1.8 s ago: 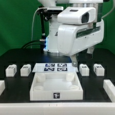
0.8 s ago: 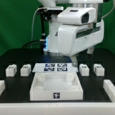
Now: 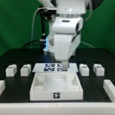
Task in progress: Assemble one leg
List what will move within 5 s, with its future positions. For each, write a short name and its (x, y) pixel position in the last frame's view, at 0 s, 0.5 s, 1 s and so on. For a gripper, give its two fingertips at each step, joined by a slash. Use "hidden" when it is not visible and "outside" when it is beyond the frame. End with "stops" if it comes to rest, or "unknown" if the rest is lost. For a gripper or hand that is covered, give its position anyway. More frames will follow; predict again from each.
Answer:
white square tabletop: (56, 86) (56, 86) (56, 86) (56, 86) (56, 87) (68, 89) (83, 92) stops
gripper: (68, 68)/(72, 61) (56, 78)/(57, 70) (55, 80)/(56, 74) (55, 78)/(56, 77) (55, 78)/(55, 77) (68, 80)/(68, 80) (81, 83)/(81, 83) (80, 84)/(80, 82) (81, 87)/(79, 80) (81, 88)/(79, 80) (88, 72)/(92, 66)

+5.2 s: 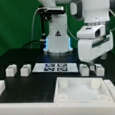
white table leg with tags: (99, 70) (99, 70) (99, 70) (99, 70) (99, 70) (99, 70) (99, 68) (99, 65) (99, 62) (100, 56) (101, 47)
gripper: (94, 69)/(102, 64) (91, 69)/(105, 65) (94, 67)/(110, 65) (93, 66)/(109, 64) (96, 66)/(111, 65) (95, 68)/(110, 68) (96, 70)/(108, 69) (98, 70)/(105, 70) (98, 67)/(105, 67) (99, 53)/(106, 52) (101, 53)/(109, 52)

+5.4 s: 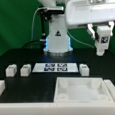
white square tabletop: (82, 92) (82, 92) (82, 92) (82, 92) (82, 92) (84, 93) (85, 93) (85, 93) (85, 93) (84, 93) (84, 93)
white table leg with tags: (102, 40) (103, 44) (107, 47) (101, 58) (99, 73) (103, 80) (105, 79) (108, 80) (109, 86) (106, 88) (106, 88)
gripper: (98, 42)/(107, 41) (98, 42)/(107, 41) (101, 45)/(111, 44) (105, 51)/outside (91, 74)/(101, 72) (99, 80)/(108, 78) (99, 77)/(109, 76) (103, 79)/(112, 78) (105, 85)/(114, 83) (101, 88)/(110, 86) (96, 90)/(113, 86)

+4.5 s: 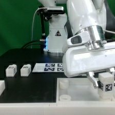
gripper: (101, 88)/(110, 86) (96, 90)/(113, 86) (95, 91)/(114, 86) (96, 81)/outside (95, 84)/outside (98, 83)/outside (103, 82)/outside (102, 81)/(114, 80) (103, 79)/(112, 82) (104, 79)/(111, 83) (101, 80)/outside

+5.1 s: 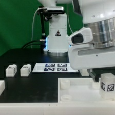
gripper: (100, 81)/outside (100, 85)/outside (102, 84)/(114, 83) (102, 82)/(108, 85) (103, 81)/(109, 86) (98, 81)/outside (96, 84)/outside (103, 83)/(114, 83) (106, 82)/(111, 85) (104, 82)/(113, 85) (98, 85)/outside

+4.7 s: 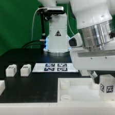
white square tabletop: (85, 93) (85, 93) (85, 93) (85, 93) (85, 92) (85, 93) (85, 93) (84, 92) (81, 91) (79, 90) (78, 90)
white table leg with tags: (107, 89) (107, 89) (108, 89) (108, 89) (108, 88) (107, 89) (107, 89) (106, 89) (102, 89) (99, 88) (98, 88)
gripper: (100, 83)/outside (99, 85)/outside (101, 86)/outside (104, 84)/outside (108, 81)/(113, 84) (106, 80)/outside (100, 82)/outside (99, 86)/outside (103, 84)/outside (94, 83)/(104, 85) (91, 82)/(104, 85)

